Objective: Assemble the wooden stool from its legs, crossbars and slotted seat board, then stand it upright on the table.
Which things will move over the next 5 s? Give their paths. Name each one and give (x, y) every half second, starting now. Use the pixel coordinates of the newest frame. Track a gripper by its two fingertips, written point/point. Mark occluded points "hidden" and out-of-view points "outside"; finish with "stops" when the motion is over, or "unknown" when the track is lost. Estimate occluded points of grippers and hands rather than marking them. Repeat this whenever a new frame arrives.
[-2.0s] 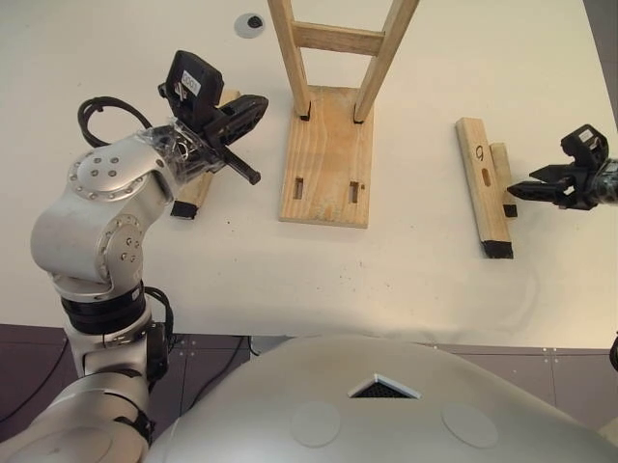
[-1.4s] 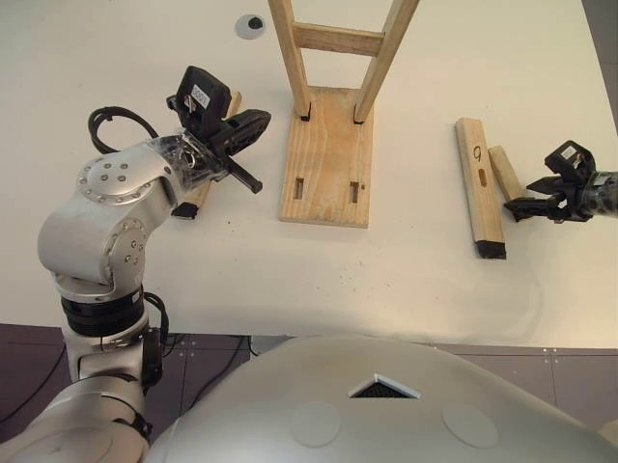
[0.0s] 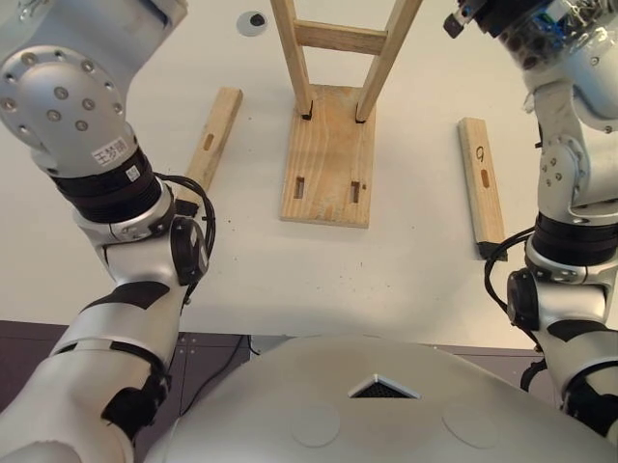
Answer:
short wooden crossbar: hidden hidden hidden (166, 84) (171, 111) (182, 122) (187, 121) (186, 121) (184, 118) hidden hidden
plain wooden leg: (207, 152) (207, 152) (207, 152) (207, 152) (206, 153) (208, 154) (209, 154) (209, 154) (208, 152) (213, 69) (307, 12)
left gripper: outside outside outside (152, 47)/(131, 50) (157, 79)/(136, 82) (175, 96)/(156, 100) (184, 94)/(166, 96) (202, 150)/(176, 140) (209, 177)/(182, 164) (222, 78)/(194, 73) (329, 14)/(295, 0)
right gripper: outside (401, 0)/(430, 0) (410, 14)/(446, 0) outside outside outside outside outside outside outside outside

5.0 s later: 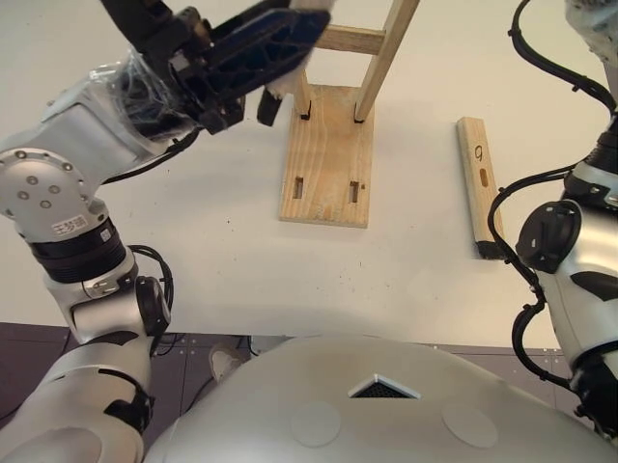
short wooden crossbar: hidden hidden hidden hidden (336, 88) (336, 94) (337, 101) (333, 122) (327, 150) (326, 152) (325, 155)
plain wooden leg: (307, 12) (372, 43) (365, 43) (390, 66) (410, 88) (414, 95) (414, 100) (411, 117) (408, 142) stops
left gripper: (329, 14)/(295, 0) (372, 87)/(340, 51) (371, 77)/(340, 41) (313, 97)/(287, 71) (267, 112)/(245, 95) (267, 106)/(244, 91) (267, 104)/(244, 90) (265, 103)/(242, 90) (262, 101)/(239, 91) (257, 125)/(238, 115) (252, 149)/(237, 140)
right gripper: outside outside outside outside (427, 29)/(437, 14) (427, 42)/(436, 26) (426, 51)/(434, 33) (418, 90)/(426, 62) (409, 147)/(416, 103) (410, 154)/(414, 105) (411, 161)/(412, 106)

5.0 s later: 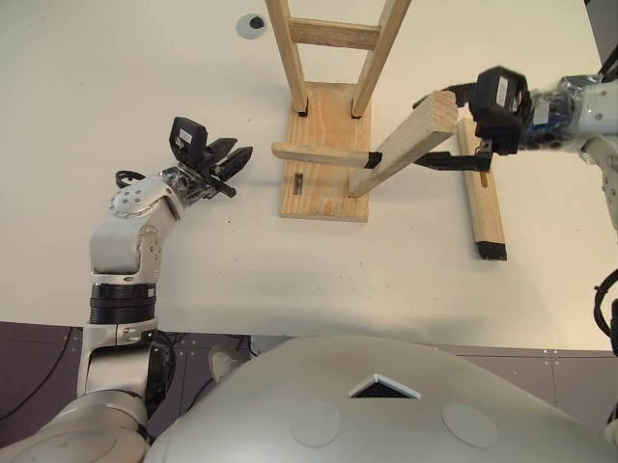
wooden leg marked 9: (482, 187) (482, 187) (480, 188) (468, 187) (476, 76) hidden hidden (399, 5) (378, 15) (311, 41) (244, 67)
left gripper: (252, 149)/(237, 140) (245, 156)/(240, 152) (199, 157)/(194, 155) (124, 105)/(118, 104) outside outside outside outside outside outside (191, 0)/(162, 0)
right gripper: (411, 161)/(412, 106) (450, 160)/(486, 134) (454, 179)/(498, 161) (451, 199)/(483, 181) outside outside outside outside (370, 11)/(378, 7) (387, 67)/(387, 43) (403, 123)/(396, 78)

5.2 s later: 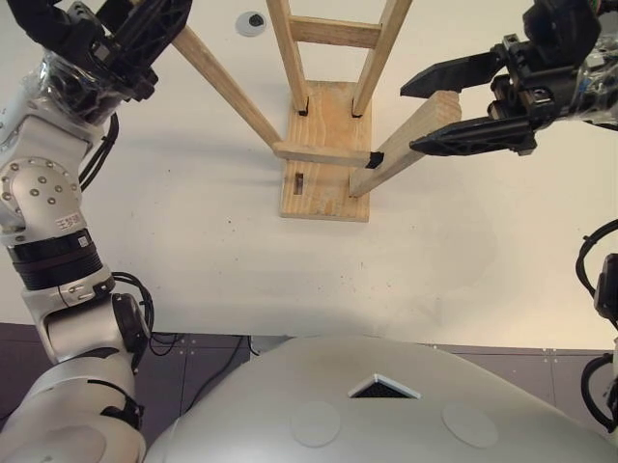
slotted wooden seat with two legs: (328, 130) (328, 130) (334, 133) (329, 132) (329, 132) (328, 123) (333, 106) (333, 100) (335, 101) (339, 99) (341, 98)
short wooden crossbar: (328, 155) (328, 150) (332, 153) (326, 156) (325, 152) (328, 139) (344, 118) (345, 107) (348, 113) (352, 111) (355, 109)
plain wooden leg: (408, 145) (408, 138) (408, 142) (402, 144) (400, 144) (402, 125) (416, 101) (418, 90) (422, 87) (427, 85) (431, 83)
wooden leg marked 9: (217, 77) (234, 102) (224, 134) (234, 121) (250, 123) (258, 117) (276, 103) (276, 94) (283, 95) (290, 95) (295, 95)
left gripper: (191, 0)/(162, 0) (228, 31)/(214, 10) (221, 126)/(215, 92) (233, 126)/(234, 89) (258, 132)/(258, 94) (271, 124)/(267, 87) (293, 108)/(286, 72) (295, 95)/(287, 61) (302, 95)/(294, 62) (309, 90)/(292, 42) (284, 34)/(256, 0)
right gripper: (409, 146)/(400, 93) (403, 137)/(398, 95) (403, 144)/(400, 103) (392, 148)/(391, 105) (390, 147)/(389, 105) (387, 125)/(389, 85) (385, 30)/(401, 21) (319, 0)/(343, 0) (336, 121)/(342, 95) (340, 119)/(339, 91) (349, 94)/(347, 69)

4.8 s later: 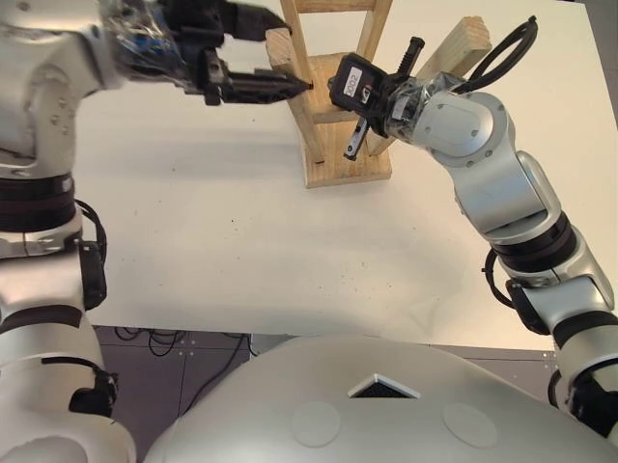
slotted wooden seat with two legs: (341, 98) (340, 96) (339, 98) (321, 92) (323, 95) (331, 101) (329, 103) (323, 115) (319, 124) (318, 126) (323, 131)
short wooden crossbar: (354, 110) (358, 108) (355, 112) (296, 98) (257, 85) (255, 84) (254, 84) (241, 83) (232, 81) (231, 80) (236, 76)
plain wooden leg: (431, 84) (431, 81) (430, 85) (353, 112) (279, 112) (262, 102) (261, 104) (235, 112) (217, 115) (214, 110) (214, 97)
wooden leg marked 9: (295, 95) (295, 94) (289, 95) (245, 56) (227, 29) (234, 29) (234, 30) (229, 36) (226, 41) (225, 42) (231, 41)
left gripper: (313, 87)/(292, 30) (222, 8)/(198, 0) (245, 66)/(232, 68) (233, 51)/(223, 51) (211, 36)/(202, 34) (229, 80)/(219, 74) (258, 134)/(247, 123) (255, 165)/(244, 150) (248, 171)/(237, 155) (252, 170)/(240, 153) (259, 170)/(247, 153)
right gripper: (343, 118)/(338, 89) (366, 24)/(380, 17) (407, 63)/(423, 48) (351, 133)/(366, 112) (296, 163)/(309, 141) (317, 156)/(329, 133) (358, 140)/(370, 117) (368, 153)/(376, 132) (360, 165)/(368, 145) (355, 162)/(364, 143) (359, 161)/(369, 141)

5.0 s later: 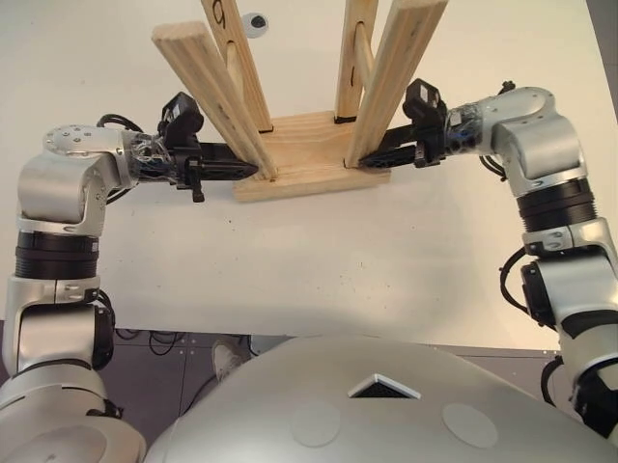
slotted wooden seat with two legs: (323, 131) (332, 137) (343, 141) (361, 141) (367, 140) (365, 138) (363, 137) (375, 132) (385, 115) (386, 54) (385, 26)
short wooden crossbar: (236, 76) (268, 79) (298, 82) (314, 82) (320, 81) (320, 79) (320, 77) (319, 73) (319, 69) hidden hidden
plain wooden leg: (214, 97) (255, 67) (291, 44) (309, 46) (316, 45) (315, 43) (315, 41) (316, 37) (318, 34) hidden (256, 43)
wooden leg marked 9: (231, 41) (266, 81) (298, 113) (313, 111) (318, 110) (318, 108) (318, 106) (317, 107) (317, 108) hidden (279, 8)
left gripper: (259, 170)/(247, 153) (267, 126)/(259, 118) (264, 89)/(255, 83) (213, 74)/(189, 52) (211, 88)/(185, 57) (240, 121)/(222, 86) (269, 153)/(259, 116) (288, 146)/(275, 115) (292, 113)/(279, 94) (253, 0)/(246, 14) outside
right gripper: (359, 161)/(369, 141) (368, 149)/(375, 141) (382, 137)/(388, 138) (421, 129)/(428, 124) (428, 143)/(438, 133) (413, 171)/(428, 157) (399, 200)/(417, 180) (417, 188)/(436, 169) (443, 159)/(460, 145) (487, 79)/(492, 89) outside

